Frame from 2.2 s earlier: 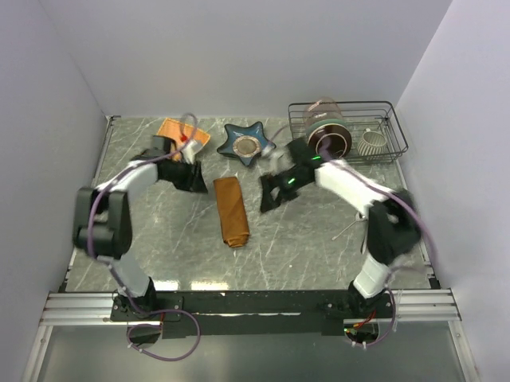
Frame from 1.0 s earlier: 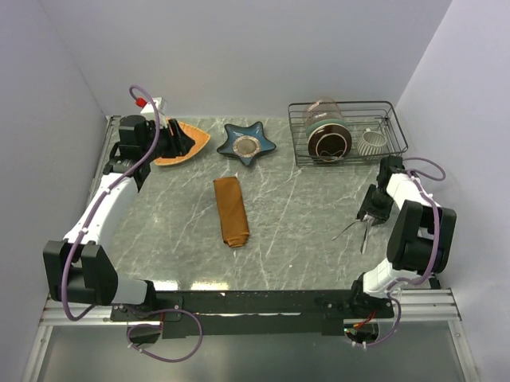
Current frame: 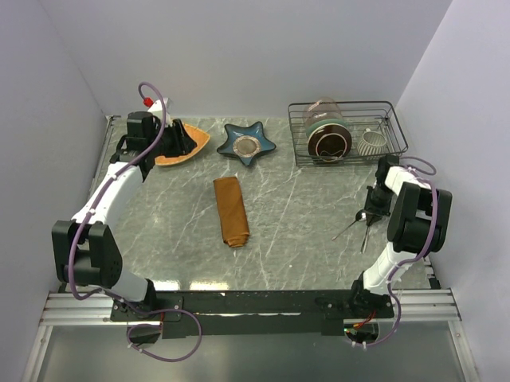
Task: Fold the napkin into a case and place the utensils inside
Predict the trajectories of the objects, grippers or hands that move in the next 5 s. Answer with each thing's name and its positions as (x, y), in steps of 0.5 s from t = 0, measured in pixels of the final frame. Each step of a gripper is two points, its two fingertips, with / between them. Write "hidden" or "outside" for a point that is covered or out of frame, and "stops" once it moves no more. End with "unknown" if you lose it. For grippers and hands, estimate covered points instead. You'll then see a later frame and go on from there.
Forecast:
silver fork: (367, 233) (332, 176) (245, 156) (236, 171) (230, 178) (230, 182) (231, 183) (234, 188) (235, 189) stops
robot's left gripper: (186, 145)/(196, 144) (183, 144)/(194, 143) (184, 153)/(191, 151) (202, 149)/(207, 147) (198, 153)/(204, 150) (194, 155)/(200, 152) (190, 155)/(196, 151) (190, 156)/(196, 153) (197, 165)/(202, 163) (224, 177)/(227, 176) (228, 185)/(230, 185)
robot's right gripper: (370, 224)/(370, 224) (343, 166)/(343, 166) (236, 145)/(236, 145) (228, 165)/(228, 165) (227, 166)/(227, 166) (228, 170)/(228, 170) (229, 174)/(229, 174) (233, 183)/(233, 183) stops

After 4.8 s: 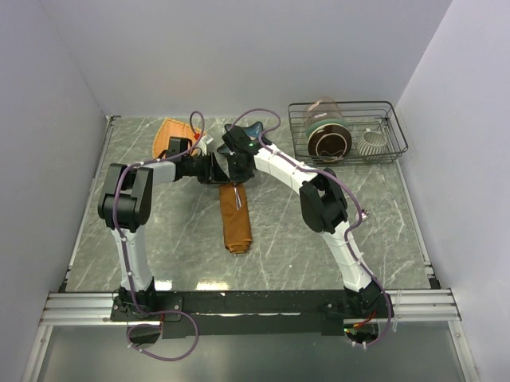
silver fork: (236, 190) (237, 193) (239, 196) (240, 202) stops
robot's left gripper: (228, 182)/(230, 181) (228, 187)/(229, 187) (229, 188)/(229, 188) (229, 188)/(229, 188) (229, 188)/(229, 188) (230, 187)/(230, 187) (230, 187)/(230, 187) (229, 187)/(231, 187) (225, 178)/(232, 178) (229, 169)/(235, 171) (232, 161)/(236, 164)
robot's right gripper: (235, 184)/(235, 184) (236, 185)/(236, 185) (238, 192)/(238, 192) (241, 198)/(241, 198) (242, 203)/(242, 203) (242, 206)/(243, 206) (236, 201)/(245, 201) (253, 173)/(265, 172) (352, 202)/(363, 206) (360, 207)/(371, 209) (361, 213)/(370, 214)

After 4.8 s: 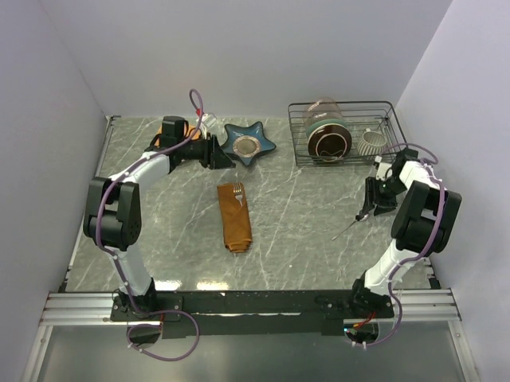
silver spoon: (351, 225) (340, 210) (320, 197) (264, 189) (249, 190) (248, 189) (241, 166) (238, 157) (238, 155) (237, 154) (232, 163)
robot's left gripper: (231, 163)/(236, 166) (231, 162)/(235, 164) (232, 152)/(236, 156) (246, 156)/(250, 159) (249, 159)/(251, 163) (251, 164)/(251, 164) (230, 142)/(230, 142) (228, 131)/(228, 131) (226, 133)/(227, 132) (222, 133)/(223, 133) (221, 132)/(222, 132)
robot's right gripper: (363, 212)/(373, 214) (362, 212)/(362, 212) (316, 169)/(316, 169) (258, 153)/(258, 153) (251, 160)/(251, 160) (249, 161)/(250, 159) (242, 166)/(251, 160) (235, 158)/(239, 157) (234, 162)/(234, 162) (234, 164)/(234, 164) (232, 167)/(232, 167)

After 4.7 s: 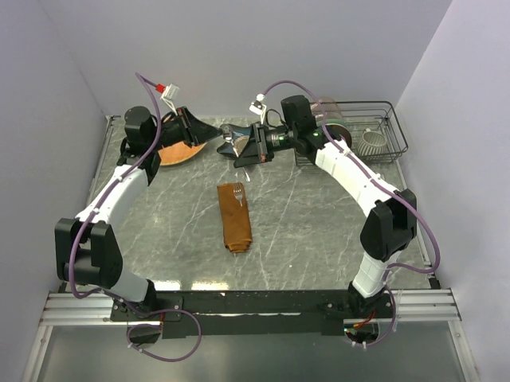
silver spoon: (237, 154) (230, 168) (222, 181) (220, 189) (224, 194) (226, 199) (228, 207) (231, 211) stops
robot's left gripper: (221, 131)/(222, 132) (221, 134)/(221, 134) (209, 158)/(209, 158) (210, 171)/(210, 171) (218, 175)/(218, 175) (220, 181)/(220, 181) (223, 190)/(223, 190) (226, 190)/(226, 190) (228, 195)/(228, 195) (223, 184)/(229, 184) (196, 104)/(215, 115)
robot's right gripper: (234, 165)/(234, 165) (230, 168)/(233, 168) (244, 163)/(249, 163) (253, 180)/(256, 180) (269, 171)/(273, 171) (271, 173)/(276, 173) (272, 173)/(277, 173) (272, 173)/(277, 173) (272, 173)/(277, 173) (270, 171)/(279, 170) (294, 137)/(314, 131)

